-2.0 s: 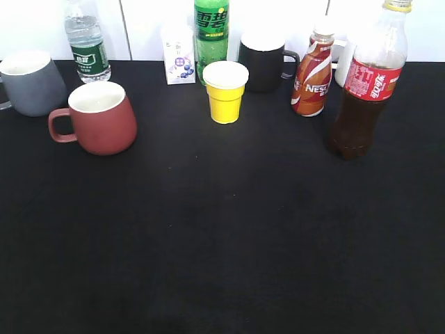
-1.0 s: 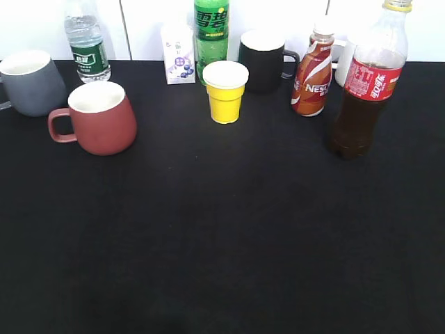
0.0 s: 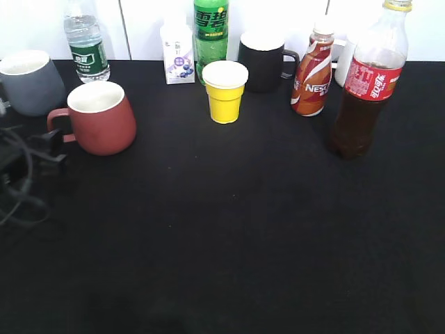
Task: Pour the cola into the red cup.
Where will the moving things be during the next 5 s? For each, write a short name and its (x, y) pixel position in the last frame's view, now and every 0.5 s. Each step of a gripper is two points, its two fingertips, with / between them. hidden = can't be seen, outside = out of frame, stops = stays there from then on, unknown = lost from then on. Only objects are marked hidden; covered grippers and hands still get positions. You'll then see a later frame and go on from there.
red mug: (98, 118) (98, 118) (99, 113) (104, 102) (159, 125) (159, 127) (159, 129) (159, 129) (171, 134) (226, 143) (285, 126)
cola bottle with red label: (370, 83) (370, 83) (370, 83) (370, 83) (370, 83) (370, 83) (370, 83) (370, 83) (372, 72) (384, 36) (393, 19)
robot's left gripper: (24, 135)/(55, 137) (32, 128)/(62, 129) (47, 118)/(69, 119) (72, 85)/(77, 86) (131, 99)/(135, 101) (131, 102)/(135, 104) (131, 104)/(135, 106) (131, 105)/(135, 107) (131, 105)/(135, 107) (206, 98)/(210, 101) (251, 86)/(255, 90)
robot's right gripper: outside outside outside outside outside outside (361, 127)/(400, 119) (338, 107)/(373, 98) (335, 102)/(357, 95) (348, 44)/(375, 27) (360, 33)/outside

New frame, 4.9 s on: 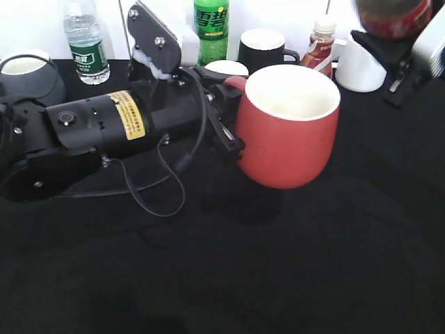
red mug: (285, 125) (283, 130) (282, 131) (282, 133) (282, 135) (274, 121) (192, 103) (127, 99) (131, 104) stops
cola bottle with red label: (395, 15) (385, 29) (379, 33) (380, 30) (381, 28) (389, 23) (394, 22) (395, 25) (395, 25) (412, 41) (405, 69)
robot's left gripper: (251, 86)/(255, 89) (249, 91)/(253, 94) (249, 92)/(253, 95) (248, 93)/(253, 97) (248, 94)/(253, 97) (249, 83)/(254, 86) (151, 75)/(155, 77) (99, 94)/(103, 95) (93, 97)/(108, 101) (35, 92)/(56, 97) (44, 89)/(65, 96)
robot's right gripper: (359, 31)/outside (368, 28)/outside (372, 23)/outside (376, 12)/outside (377, 10)/outside (356, 31)/outside (357, 39)/(382, 27) (357, 37)/(382, 25) (357, 37)/(382, 25) (387, 50)/(414, 46) (368, 85)/(404, 82)

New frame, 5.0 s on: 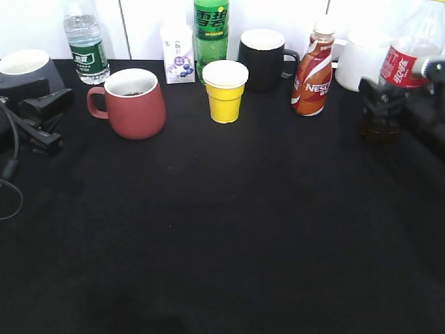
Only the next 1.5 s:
robot's left gripper: (44, 88)/(65, 96) (40, 130)/(61, 134) outside outside
robot's right gripper: (367, 86)/(405, 82) (404, 139)/outside outside outside

